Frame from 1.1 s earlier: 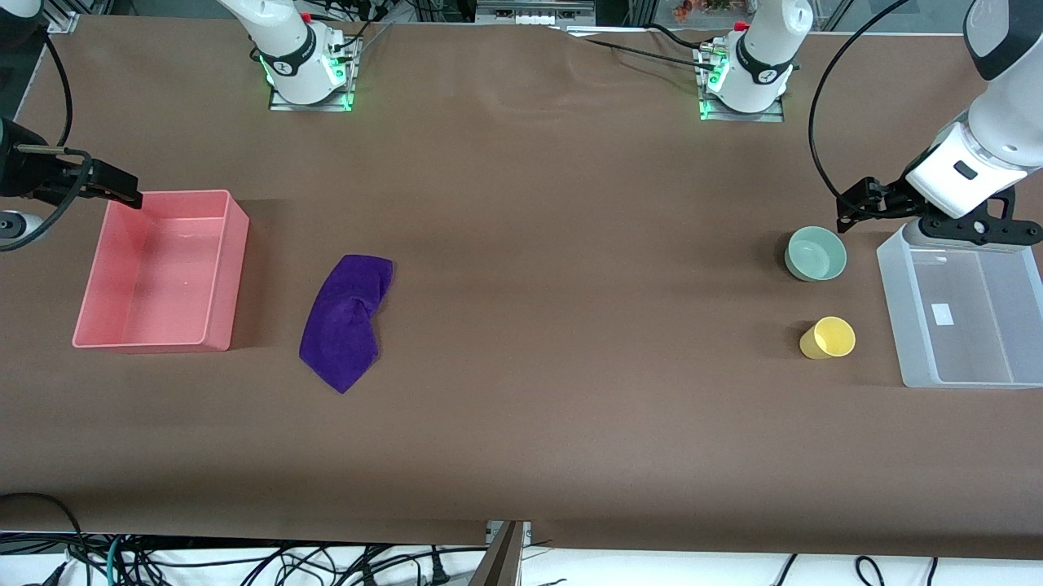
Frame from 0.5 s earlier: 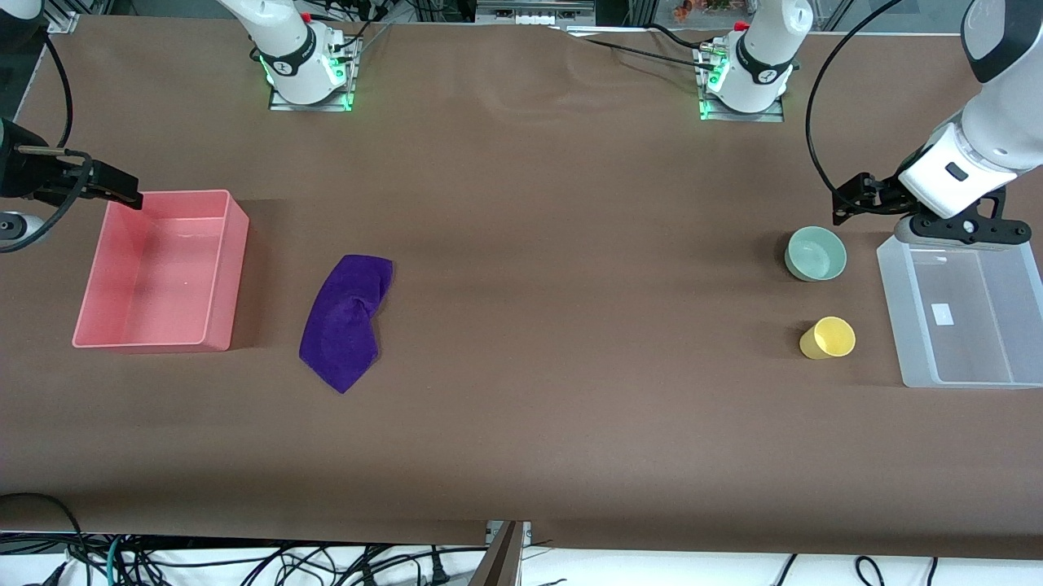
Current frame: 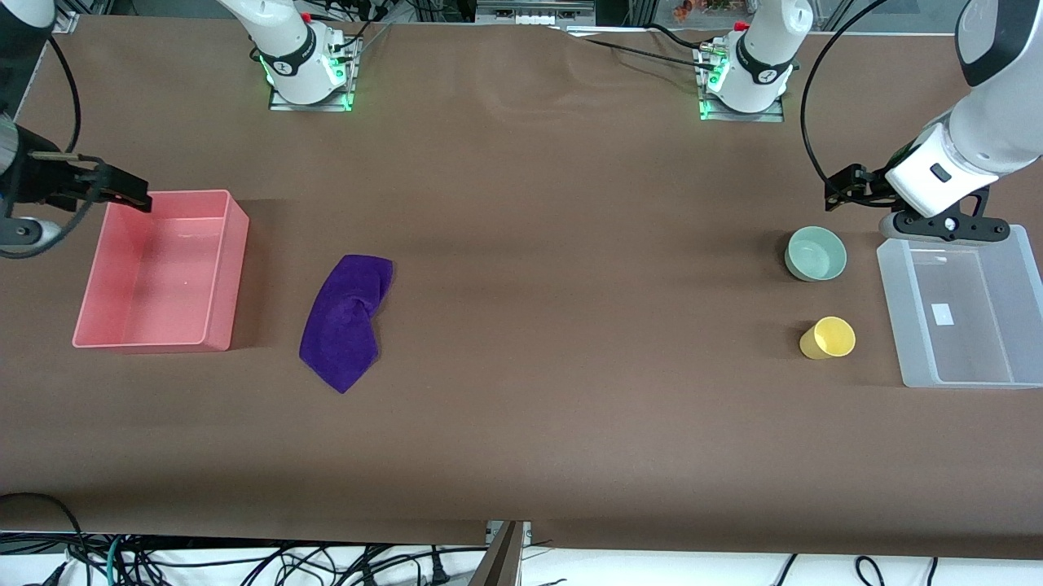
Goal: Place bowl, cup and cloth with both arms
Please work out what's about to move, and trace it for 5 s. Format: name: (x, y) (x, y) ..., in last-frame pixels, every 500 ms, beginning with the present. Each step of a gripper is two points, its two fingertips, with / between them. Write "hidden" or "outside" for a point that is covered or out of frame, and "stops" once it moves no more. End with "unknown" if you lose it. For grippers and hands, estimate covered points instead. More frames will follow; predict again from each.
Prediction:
purple cloth: (345, 319) (345, 319) (345, 319) (345, 319) (345, 319) (342, 314) (235, 262) (131, 252) (168, 255) (189, 264) (189, 264)
green bowl: (815, 254) (815, 254) (815, 254) (815, 255) (819, 261) (868, 243) (979, 264) (957, 298) stops
robot's left gripper: (831, 205)/(891, 210) (858, 211)/(912, 223) (828, 254)/(872, 274) (823, 267)/(854, 288) (833, 280)/(837, 283) (891, 263)/(893, 264) (1005, 288)/(1007, 289) (981, 316)/(983, 317) (976, 312)/(1002, 332) (902, 309)/(947, 335) (834, 335)/(865, 346)
robot's right gripper: (78, 205)/(146, 206) (173, 254)/(232, 249) (273, 298)/(321, 292) (319, 318)/(362, 314) (336, 316)/(356, 314) (326, 306)/(327, 305) (202, 251)/(203, 251) (101, 237)/(102, 236) (142, 246)/(144, 245) (103, 258)/(134, 241) (120, 238)/(175, 226)

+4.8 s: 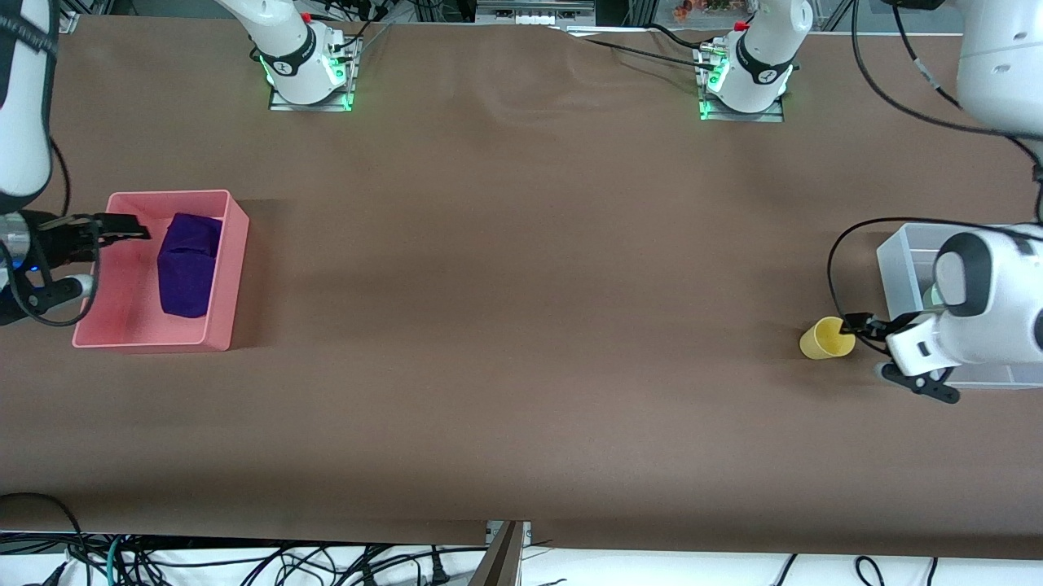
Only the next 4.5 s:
yellow cup: (828, 339) (826, 339) (881, 312) (977, 297) (970, 302) stops
robot's left gripper: (844, 328)/(886, 344) (835, 340)/(845, 343) (883, 321)/(884, 322) (1013, 297)/(1016, 298) (989, 304)/(994, 306) (974, 295)/(1015, 316) (908, 271)/(965, 294) (854, 252)/(917, 268) (834, 237)/(895, 241) (827, 224)/(887, 227)
robot's right gripper: (96, 254)/(146, 234) (95, 214)/(160, 204) (48, 194)/(121, 187) (73, 190)/(144, 185) stops

